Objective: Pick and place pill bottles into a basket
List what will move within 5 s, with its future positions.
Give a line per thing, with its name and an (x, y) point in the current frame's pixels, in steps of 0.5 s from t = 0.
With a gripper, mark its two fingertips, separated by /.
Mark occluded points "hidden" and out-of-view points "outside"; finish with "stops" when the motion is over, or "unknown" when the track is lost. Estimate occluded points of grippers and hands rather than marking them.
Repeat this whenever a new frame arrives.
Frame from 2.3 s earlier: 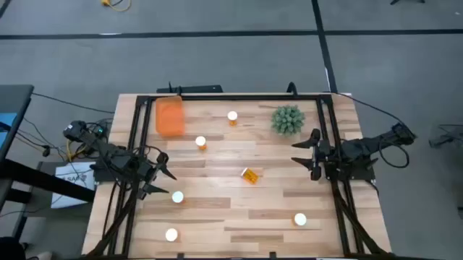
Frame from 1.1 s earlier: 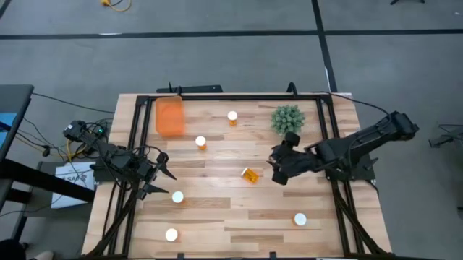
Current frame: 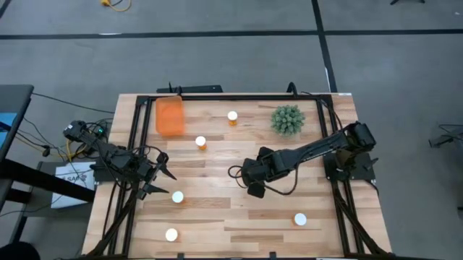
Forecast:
orange pill bottle with white cap: hidden hidden hidden (250, 176) (250, 176) (250, 175) (233, 156) (216, 133) (209, 131) (209, 136) (206, 140)
robot's left gripper: (176, 180)/(170, 192) (176, 180)/(170, 192) (176, 180)/(169, 192) (177, 181)/(170, 193) (177, 181)/(170, 193) (177, 181)/(170, 193) (177, 181)/(170, 193) (177, 181)/(170, 193) (177, 181)/(170, 193) (176, 180)/(169, 192) (179, 165)/(176, 177)
robot's right gripper: (252, 178)/(255, 167) (250, 176)/(254, 162) (246, 179)/(251, 165) (245, 181)/(250, 167) (246, 179)/(249, 169) (246, 178)/(248, 170) (231, 165)/(234, 157) (209, 131)/(212, 123) (205, 135)/(207, 127) (205, 143)/(206, 134) (205, 146)/(206, 137)

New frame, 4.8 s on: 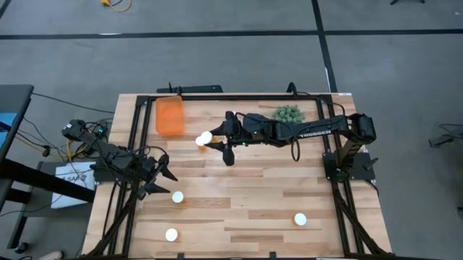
orange pill bottle with white cap: (209, 138) (201, 143) (193, 147) (188, 150) (188, 150) (188, 149) (187, 145) (180, 130) (170, 114) (169, 118) (169, 121)
robot's left gripper: (177, 181)/(171, 192) (182, 149)/(183, 160) (191, 150)/(192, 162) (192, 148)/(193, 161) (192, 149)/(193, 159) (192, 147)/(193, 155) (191, 142)/(193, 150) (181, 125)/(186, 131) (170, 114)/(177, 117) (169, 118)/(175, 121) (168, 118)/(176, 122)
robot's right gripper: (205, 144)/(206, 135) (203, 149)/(204, 140) (188, 153)/(189, 144) (184, 156)/(185, 148) (184, 156)/(185, 147) (184, 156)/(185, 146) (187, 159)/(188, 143) (213, 142)/(221, 124) (221, 149)/(229, 133) stops

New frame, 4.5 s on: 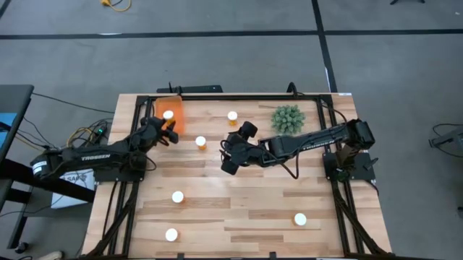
robot's left gripper: (169, 118)/(175, 121) (168, 118)/(176, 122) (169, 117)/(177, 121) (192, 127)/(195, 136) (191, 140)/(194, 151) (177, 155)/(176, 167) (176, 161)/(173, 174) (179, 163)/(176, 175) stops
robot's right gripper: (220, 149)/(229, 134) (220, 149)/(228, 134) (220, 150)/(228, 135) (226, 157)/(234, 141) (243, 180)/(250, 165) (251, 175)/(260, 161) (250, 174)/(261, 161) (256, 186)/(265, 172) (278, 204)/(286, 189) (299, 222)/(307, 207) (301, 226)/(307, 209)

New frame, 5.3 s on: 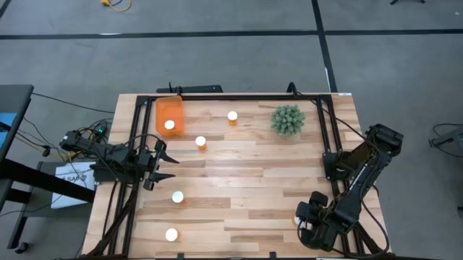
orange pill bottle with white cap: (299, 220) (299, 220) (299, 220) (278, 209) (259, 191) (237, 180) (230, 178) (225, 167) (224, 160) (224, 155) (224, 153)
robot's left gripper: (179, 163)/(176, 175) (179, 163)/(176, 175) (179, 163)/(176, 175) (179, 163)/(176, 175) (179, 163)/(176, 175) (179, 164)/(176, 175) (177, 160)/(173, 172) (185, 150)/(185, 161) (201, 146)/(202, 157) (216, 151)/(216, 162) (217, 145)/(218, 156)
robot's right gripper: (300, 229)/(305, 211) (297, 230)/(300, 212) (297, 226)/(300, 211) (289, 219)/(291, 209) (257, 194)/(259, 184) (237, 186)/(238, 176) (231, 184)/(232, 173) (226, 173)/(227, 161) (222, 163)/(224, 152) (222, 160)/(224, 149) (222, 159)/(224, 148)

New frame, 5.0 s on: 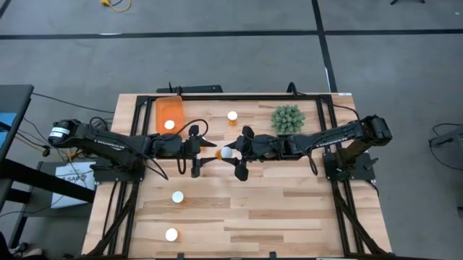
orange pill bottle with white cap: (224, 153) (223, 154) (223, 154) (223, 153) (223, 151) (208, 132) (175, 114) (161, 106) stops
robot's left gripper: (217, 145)/(218, 156) (221, 146)/(221, 160) (228, 148)/(228, 162) (225, 146)/(225, 158) (224, 146)/(224, 155) (213, 130)/(215, 139) (172, 108)/(177, 114) (161, 105)/(168, 108) stops
robot's right gripper: (222, 159)/(224, 148) (221, 159)/(223, 148) (221, 159)/(223, 149) (222, 159)/(224, 149) (223, 160)/(225, 148) (236, 167)/(239, 154) (243, 166)/(247, 154) (241, 167)/(247, 155) (239, 166)/(245, 154) (235, 165)/(241, 153) (235, 164)/(241, 152)

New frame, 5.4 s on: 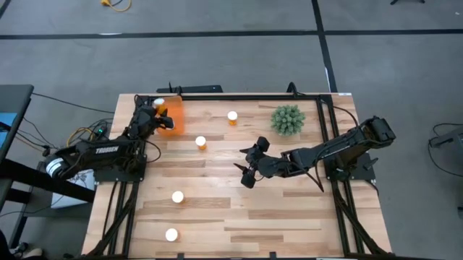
orange pill bottle with white cap: (161, 106) (165, 111) stops
robot's left gripper: (160, 108)/(167, 109) (159, 107)/(168, 108) (160, 105)/(168, 106) (162, 102)/(169, 103) (181, 110)/(184, 116) (178, 121)/(182, 129) (177, 130)/(180, 139) (181, 144)/(181, 155) (183, 151)/(182, 162) stops
robot's right gripper: (234, 164)/(239, 151) (234, 164)/(239, 151) (235, 165)/(240, 153) (236, 164)/(241, 152) (236, 164)/(241, 152) (236, 164)/(241, 152) (235, 164)/(240, 152) (235, 165)/(240, 153) (235, 169)/(239, 157) (242, 159)/(248, 148) (241, 139)/(249, 130)

